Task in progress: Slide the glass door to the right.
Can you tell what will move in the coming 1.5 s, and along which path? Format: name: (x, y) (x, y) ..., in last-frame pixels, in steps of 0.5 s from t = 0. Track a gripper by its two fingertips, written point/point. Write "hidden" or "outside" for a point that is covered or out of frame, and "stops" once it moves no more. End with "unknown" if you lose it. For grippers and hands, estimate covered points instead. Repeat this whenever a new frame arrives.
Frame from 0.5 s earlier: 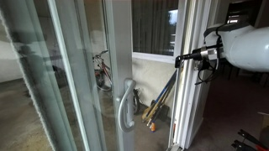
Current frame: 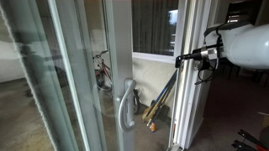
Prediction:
sliding screen door with black handle: (109, 75) (115, 75) (121, 75) (123, 75)
gripper: (177, 59)/(177, 59) (185, 56)/(184, 56) (184, 57)/(184, 57) (183, 62)/(183, 62)

